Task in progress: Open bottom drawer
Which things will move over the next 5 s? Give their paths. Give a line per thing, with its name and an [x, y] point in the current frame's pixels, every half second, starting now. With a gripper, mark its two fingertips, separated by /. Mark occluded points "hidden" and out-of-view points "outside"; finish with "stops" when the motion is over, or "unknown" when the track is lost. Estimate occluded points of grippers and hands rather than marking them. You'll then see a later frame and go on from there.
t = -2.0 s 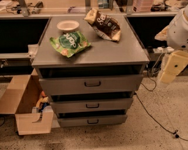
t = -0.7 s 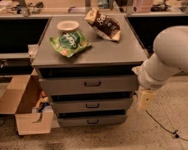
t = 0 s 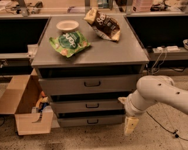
robot gripper: [118, 99]/[127, 135] [120, 101]/[129, 137] [122, 107]/[132, 140] [125, 114]/[136, 142] [123, 117]/[135, 144] [120, 119]/[132, 144] [117, 119]/[128, 144] [116, 117]/[126, 141] [115, 115]/[123, 137] [113, 114]/[120, 135] [111, 113]/[117, 132]

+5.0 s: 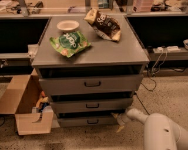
grey drawer with black handle: [92, 118] [92, 120] [92, 123] [92, 125] [92, 125] [92, 125] [92, 125] [92, 125] [92, 126] [92, 128] [92, 129]
robot gripper: [111, 113]/[117, 132] [112, 118]/[116, 132] [113, 123]/[115, 133] [113, 125]/[115, 134] [112, 121]/[117, 137] [112, 118]/[119, 139] [110, 117]/[119, 142] [111, 122]/[119, 144] [112, 127]/[116, 140] [113, 130]/[114, 138] [114, 133]/[116, 141]

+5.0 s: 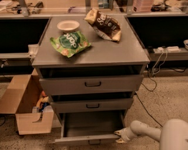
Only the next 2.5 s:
robot gripper: [114, 133]/[116, 141] [114, 133]/[116, 141] [115, 134]/[117, 142] [115, 134]/[118, 145] [115, 135]/[119, 148] [115, 135]/[120, 149]

